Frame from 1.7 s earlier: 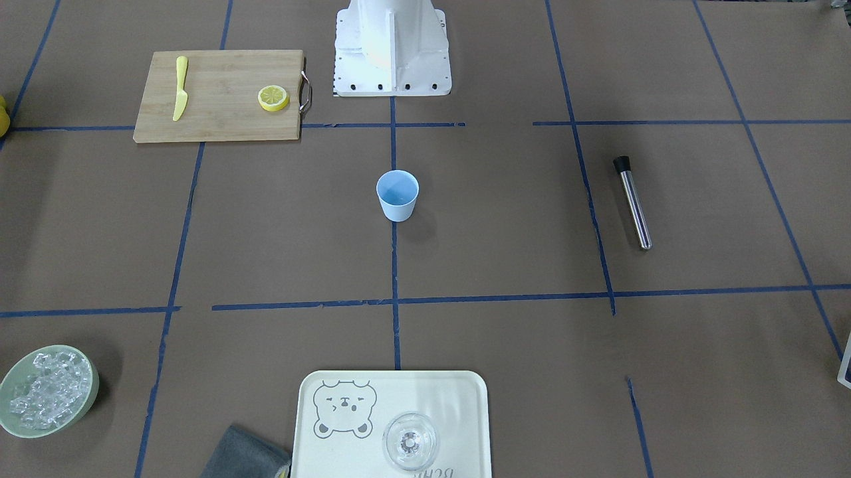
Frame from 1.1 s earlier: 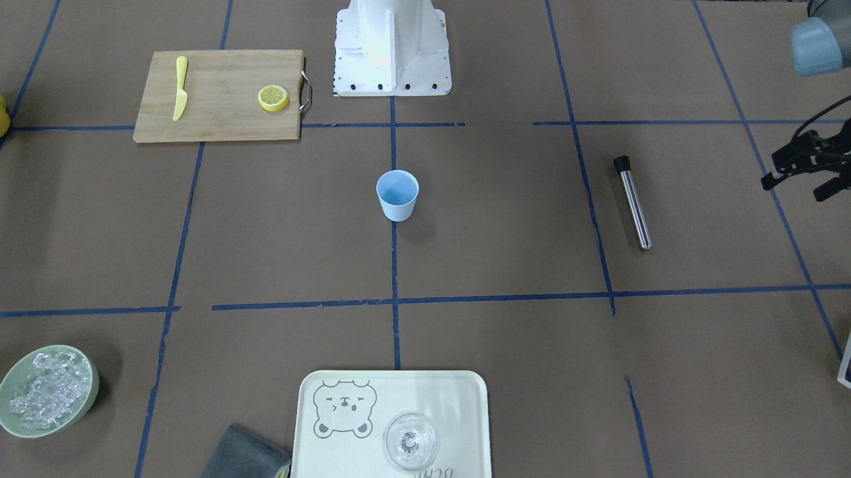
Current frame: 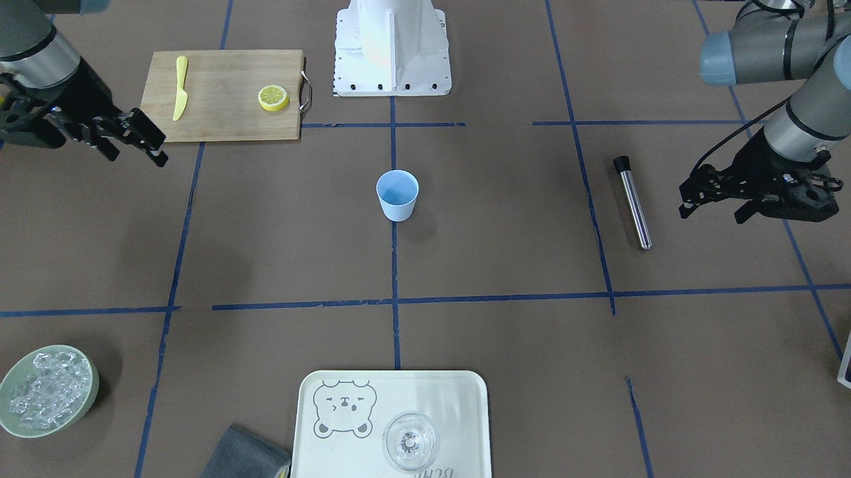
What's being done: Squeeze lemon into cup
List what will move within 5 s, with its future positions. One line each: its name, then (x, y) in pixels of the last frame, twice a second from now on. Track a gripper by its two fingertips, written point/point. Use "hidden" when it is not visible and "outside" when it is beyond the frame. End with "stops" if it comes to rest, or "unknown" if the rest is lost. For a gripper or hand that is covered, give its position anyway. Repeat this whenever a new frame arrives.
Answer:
robot's left gripper: (734, 220)/(683, 214) (709, 219)/(659, 215) (703, 220)/(654, 215) stops
robot's right gripper: (147, 170)/(101, 164) (240, 128)/(197, 125) (277, 112)/(234, 109) (301, 105)/(258, 102) (300, 106)/(259, 103) (293, 111)/(252, 108) (295, 109)/(255, 105) (295, 108)/(257, 105) (289, 110)/(262, 108) stops

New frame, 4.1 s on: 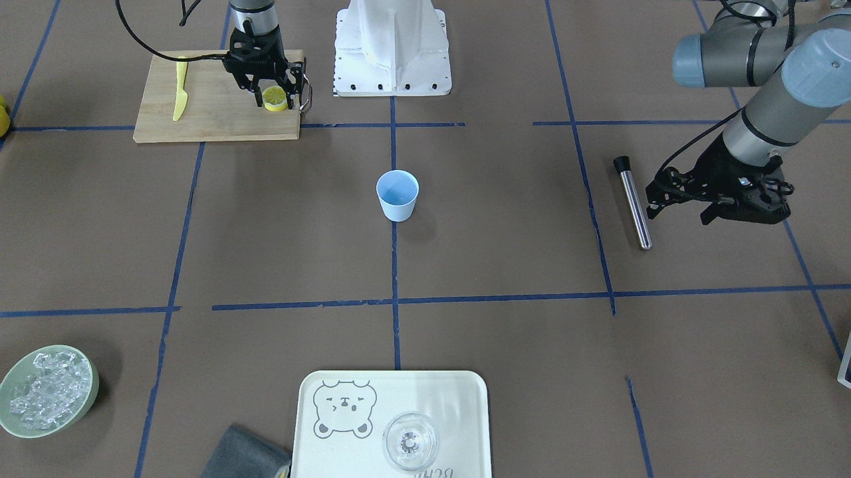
yellow lemon slice: (274, 96) (274, 94) (275, 93) (275, 92) (277, 96) (282, 106) (310, 137) (339, 169) (370, 182) (396, 190) (397, 192)
robot's right gripper: (289, 110)/(262, 108) (290, 108)/(263, 106) (291, 104)/(266, 103) (289, 100)/(264, 99) (286, 100)/(260, 99) (295, 116)/(269, 115) (326, 158)/(299, 155) (365, 187)/(337, 184) (408, 203)/(379, 199) (412, 203)/(382, 198) (412, 198)/(383, 193)

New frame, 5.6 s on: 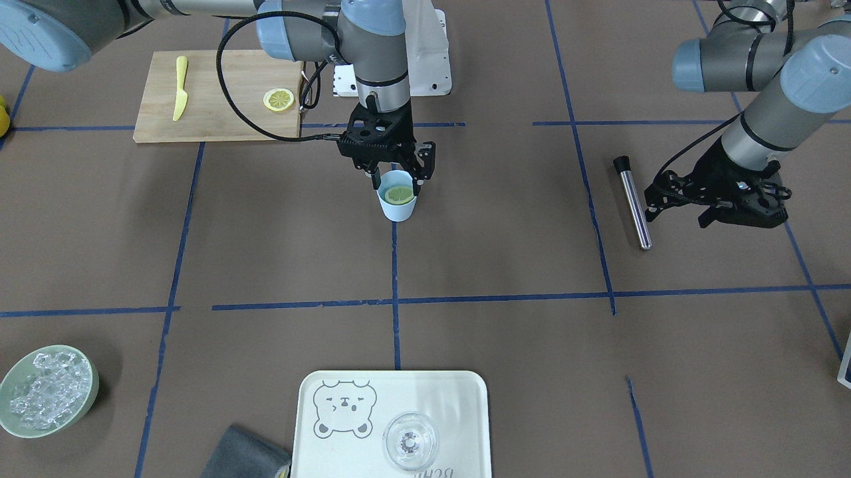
steel muddler with black tip: (633, 202) (633, 202) (633, 202) (633, 202) (633, 202) (633, 202) (633, 202) (633, 202) (634, 202) (639, 207) (648, 219)
robot's left gripper: (698, 224)/(649, 218) (698, 224)/(649, 218) (675, 225)/(629, 220) (655, 223)/(612, 221) (663, 220)/(621, 220) (664, 223)/(622, 223) (665, 224)/(623, 225) (661, 223)/(619, 224) (651, 224)/(623, 224) (641, 224)/(629, 224) (652, 226)/(639, 225)
robot's right gripper: (413, 196)/(381, 191) (418, 194)/(373, 187) (402, 189)/(354, 182) (348, 200)/(295, 195) (277, 213)/(218, 211) (230, 222)/(166, 220) (222, 223)/(158, 222) (220, 223)/(156, 222) (219, 224)/(155, 222) (218, 224)/(154, 222) (197, 222)/(131, 221)

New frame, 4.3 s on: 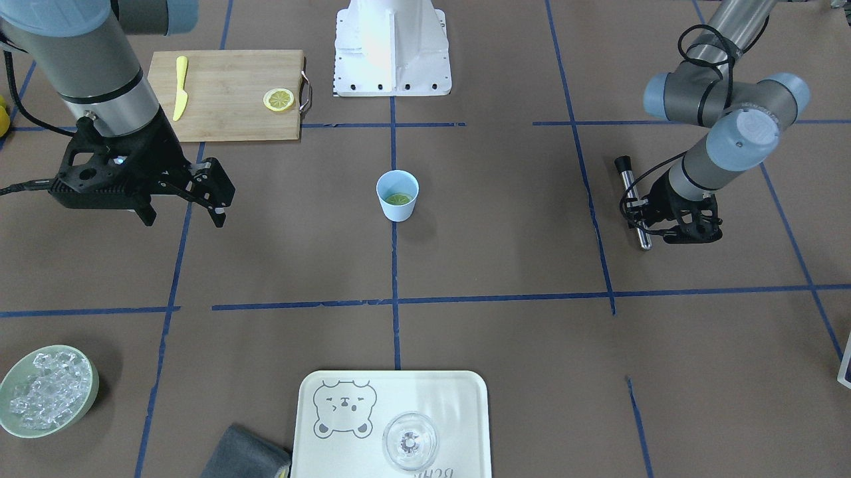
steel muddler with black tip: (634, 202) (644, 214) (653, 226) (662, 237) (634, 250) (596, 244) (553, 215) (510, 185) (470, 161) (436, 152) (404, 142)
robot's left gripper: (644, 224)/(628, 225) (642, 221)/(630, 221) (668, 239)/(653, 239) (679, 255)/(661, 254) (650, 265)/(631, 262) (625, 266)/(606, 259) (594, 237)/(574, 227) (531, 192)/(511, 182) (487, 156)/(469, 148) (429, 132)/(412, 124) (414, 141)/(397, 135)
robot's right gripper: (219, 224)/(155, 223) (214, 223)/(149, 221) (150, 224)/(83, 223) (64, 220)/outside outside outside outside outside outside stops

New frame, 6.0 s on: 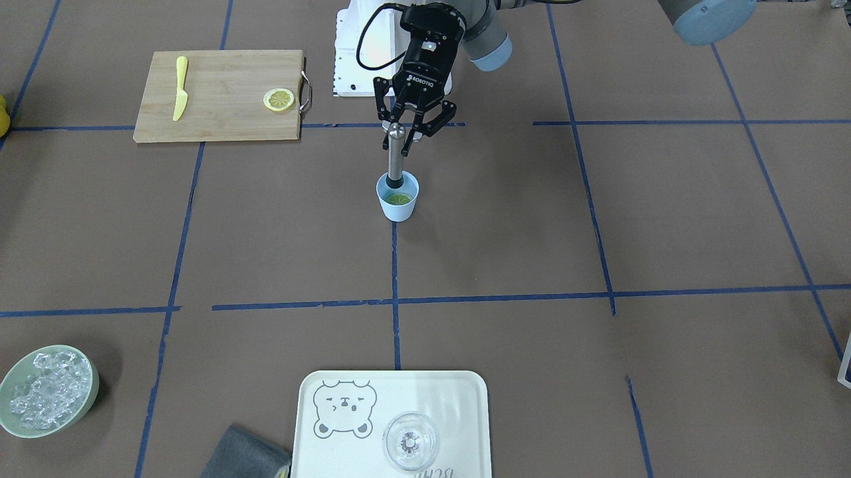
steel muddler with black tip: (395, 157) (397, 165) (398, 173) (399, 175) (399, 175) (395, 147) (394, 128) (454, 144) (512, 162) (555, 174) (598, 185)
robot's left gripper: (403, 154)/(387, 148) (402, 162)/(386, 158) (404, 169)/(388, 164) (406, 176)/(391, 172) (405, 171)/(390, 167) (403, 143)/(386, 137) (405, 117)/(388, 107) (451, 138)/(435, 126) (561, 180)/(547, 169) (599, 188)/(584, 180) (607, 191)/(592, 185)

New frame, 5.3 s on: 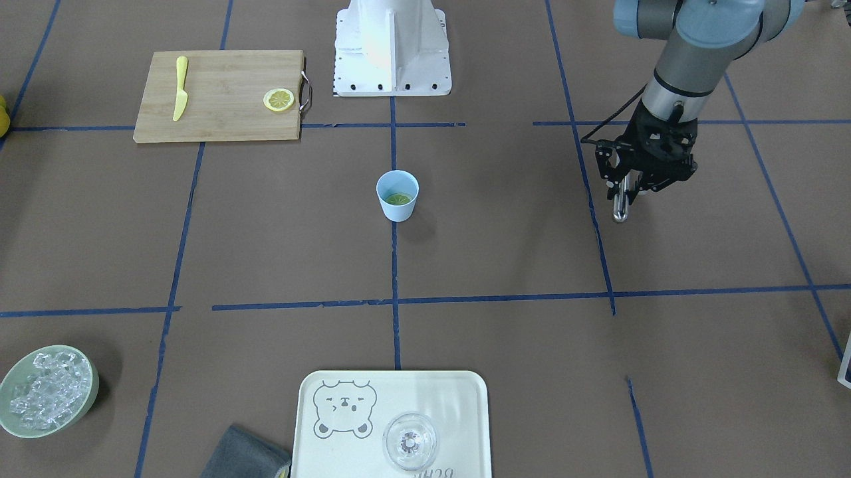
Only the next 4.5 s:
steel muddler with black tip: (621, 191) (645, 200) (669, 209) (677, 212) stops
robot's left gripper: (626, 201)/(611, 197) (655, 215)/(640, 215) (685, 230)/(670, 232) (690, 233)/(676, 235) (694, 233)/(676, 236) (710, 230)/(663, 238) (738, 238)/(686, 242) (793, 239)/(737, 236) outside outside

